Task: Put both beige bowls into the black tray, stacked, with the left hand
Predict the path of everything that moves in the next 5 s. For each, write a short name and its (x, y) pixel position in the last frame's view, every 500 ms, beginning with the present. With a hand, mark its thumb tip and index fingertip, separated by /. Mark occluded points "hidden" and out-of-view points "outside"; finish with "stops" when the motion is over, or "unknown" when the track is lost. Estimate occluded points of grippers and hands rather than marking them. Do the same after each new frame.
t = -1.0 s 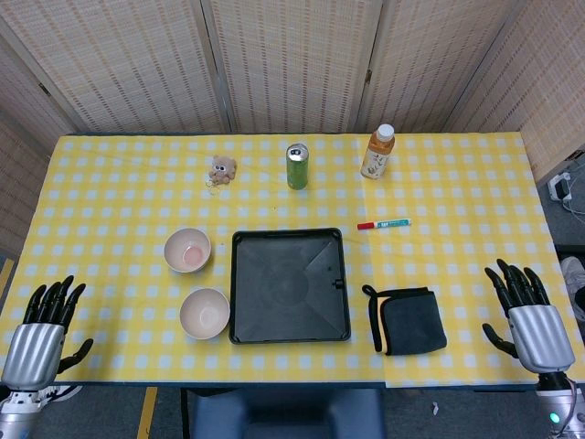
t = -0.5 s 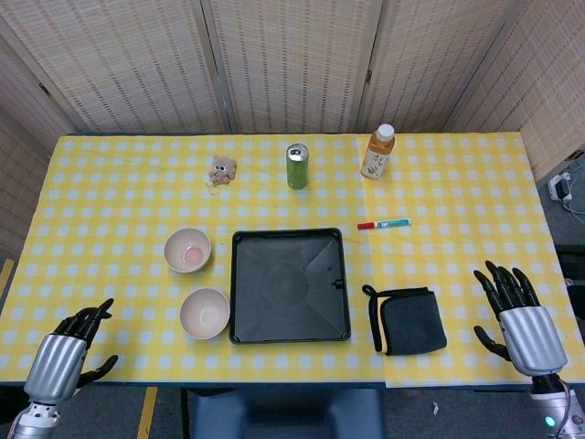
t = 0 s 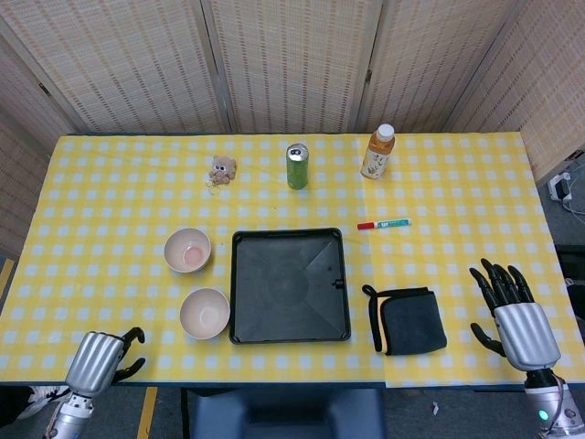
beige bowl: (205, 314) (205, 314) (205, 314) (205, 314) (203, 311) (200, 306) (228, 290) (271, 291) (291, 287) stops
left robot hand: (144, 359)/(143, 341) (166, 341)/(167, 329) (185, 340)/(187, 327) (193, 340)/(195, 328) (196, 337)/(196, 331) (195, 333)/(194, 330) (222, 319)/(222, 313) (261, 315)/(262, 312) (277, 307)/(286, 297) (261, 302)/(277, 276) (224, 293)/(233, 272)
right robot hand: (473, 325)/(471, 269) (472, 323)/(470, 267) (475, 322)/(475, 266) (476, 321)/(477, 265) (478, 318)/(481, 263) (472, 323)/(471, 268) (471, 328)/(470, 273) (483, 326)/(486, 269) (483, 326)/(487, 269) (480, 329)/(482, 272) (477, 332)/(477, 276)

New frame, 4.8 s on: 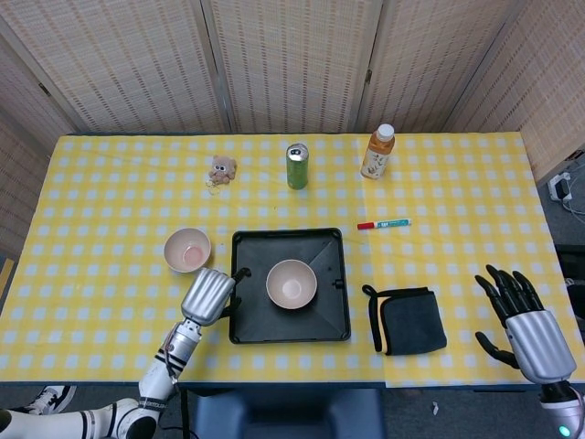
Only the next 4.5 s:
beige bowl: (187, 251) (187, 251) (187, 251) (192, 250) (207, 253) (233, 260) (268, 270) (287, 277) (291, 282) (292, 283)
left robot hand: (239, 299)/(250, 275) (201, 283)/(208, 266) (187, 277)/(192, 262) (188, 274)/(190, 267) (198, 277)/(200, 272) (220, 285)/(223, 280) (251, 295)/(256, 290) (271, 300)/(274, 295) (276, 304)/(283, 295) (253, 306)/(266, 275)
right robot hand: (477, 333)/(476, 276) (477, 331)/(477, 275) (482, 328)/(484, 271) (486, 327)/(489, 270) (489, 328)/(494, 270) (492, 329)/(498, 272) (497, 331)/(504, 274) (500, 333)/(509, 275) stops

